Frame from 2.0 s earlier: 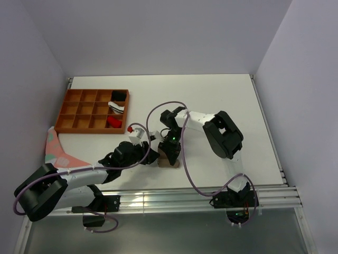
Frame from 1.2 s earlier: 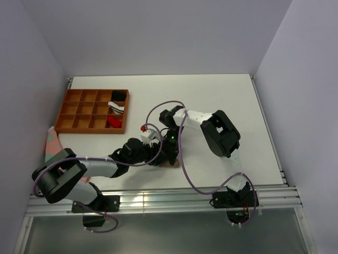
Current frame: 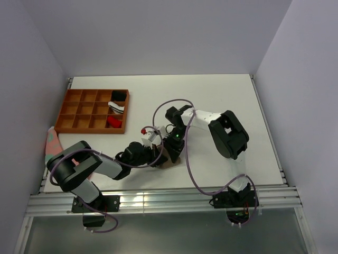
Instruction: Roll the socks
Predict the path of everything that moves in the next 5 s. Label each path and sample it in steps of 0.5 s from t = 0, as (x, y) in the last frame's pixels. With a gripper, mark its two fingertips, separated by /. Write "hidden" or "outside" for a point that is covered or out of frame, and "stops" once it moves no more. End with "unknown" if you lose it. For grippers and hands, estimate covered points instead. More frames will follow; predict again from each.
brown sock: (169, 158) (168, 158) (167, 158) (167, 158) (167, 158) (167, 159) (166, 159) (166, 159) (165, 159) (168, 163) (172, 169)
robot's left gripper: (167, 159)/(167, 159) (167, 159)/(167, 159) (168, 159)/(168, 159) (168, 161)/(168, 161) (167, 161)/(167, 161) (167, 162)/(167, 162) (168, 163)/(168, 163) (166, 161)/(166, 161) (159, 157)/(159, 157) (158, 158)/(159, 157) (166, 150)/(166, 150)
robot's right gripper: (173, 162)/(176, 158) (181, 154)/(183, 146) (183, 169)/(182, 159) (177, 167)/(176, 156) (176, 171)/(174, 160) (173, 169)/(171, 159) (172, 168)/(170, 160) (172, 166)/(171, 163) (173, 166)/(172, 162) (174, 168)/(174, 165) (177, 173)/(177, 170)

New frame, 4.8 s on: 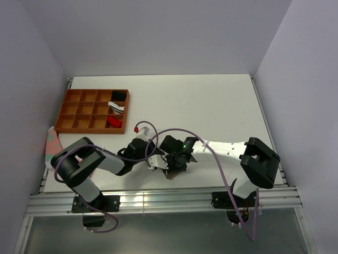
brown sock: (171, 168) (173, 169) (173, 169) (172, 168) (172, 168) (173, 168) (173, 168) (174, 167) (176, 164) (175, 162) (173, 162)
robot's left gripper: (164, 153)/(164, 153) (159, 150)/(160, 150) (147, 153)/(149, 152) (153, 161)/(156, 162) (161, 167)/(165, 170) (165, 168)/(169, 170) (169, 168)/(169, 168) (169, 166)/(169, 167) (171, 164)/(172, 164) (169, 162)/(170, 162) (168, 161)/(168, 161)
robot's right gripper: (176, 172)/(176, 169) (177, 172)/(177, 170) (176, 172)/(176, 170) (175, 171)/(175, 170) (175, 172)/(175, 170) (175, 172)/(175, 171) (175, 172)/(175, 170) (175, 164)/(176, 159) (182, 161)/(183, 154) (185, 160)/(185, 151) (183, 169)/(182, 159)

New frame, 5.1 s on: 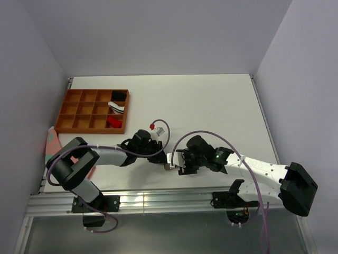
brown sock: (172, 161) (172, 160) (171, 158) (169, 157) (167, 154) (166, 151) (166, 150) (166, 150) (167, 151) (168, 152) (168, 154)
robot's left gripper: (168, 161)/(168, 161) (168, 160)/(169, 160) (168, 159)/(168, 159) (169, 157)/(170, 157) (165, 149)/(167, 148) (148, 146)/(152, 143) (152, 157)/(156, 154) (157, 155)/(159, 152) (160, 153)/(162, 148) (162, 153)/(165, 147) (162, 152)/(166, 145)
robot's right gripper: (182, 169)/(181, 158) (179, 171)/(176, 161) (176, 167)/(175, 159) (175, 164)/(175, 158) (171, 159)/(172, 154) (167, 155)/(168, 150) stops

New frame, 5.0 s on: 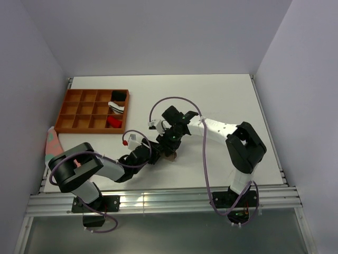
brown sock: (168, 155) (169, 155) (165, 149) (135, 127) (103, 116) (98, 119) (99, 119) stops
robot's left gripper: (162, 151)/(166, 145) (165, 149)/(167, 145) (164, 145)/(166, 142) (130, 112)/(132, 109) (91, 112)/(92, 108) (90, 113)/(92, 109) (93, 119)/(95, 115) stops
robot's right gripper: (166, 155)/(167, 152) (166, 156)/(167, 153) (167, 155)/(170, 147) (180, 141)/(185, 133) (187, 136)/(192, 128) (187, 137)/(192, 129) (186, 139)/(190, 131) (186, 140)/(190, 132) (186, 141)/(190, 134) (187, 144)/(191, 136) (187, 145)/(192, 137)

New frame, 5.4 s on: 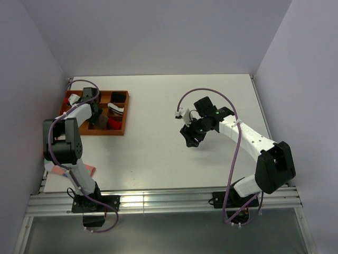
brown sock: (101, 121) (102, 125) (102, 127) (101, 129) (100, 129) (99, 130) (100, 129) (100, 127) stops
robot's left gripper: (94, 122)/(97, 117) (95, 125)/(100, 119) (94, 128)/(101, 121) (93, 128)/(100, 121) (91, 129)/(99, 122) (92, 130)/(99, 123) (97, 129)/(97, 129) (98, 128)/(98, 128) (97, 128)/(101, 124) (96, 129)/(101, 122) (93, 127)/(100, 120)

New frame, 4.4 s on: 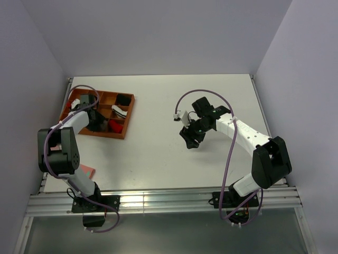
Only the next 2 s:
robot's left gripper: (96, 129)/(101, 123) (94, 128)/(101, 121) (101, 109)/(108, 103) (156, 110)/(165, 108) (164, 110)/(173, 109)
robot's right gripper: (188, 147)/(191, 140) (187, 147)/(191, 139) (186, 138)/(192, 129) (195, 121)/(206, 113) (197, 117)/(209, 109)

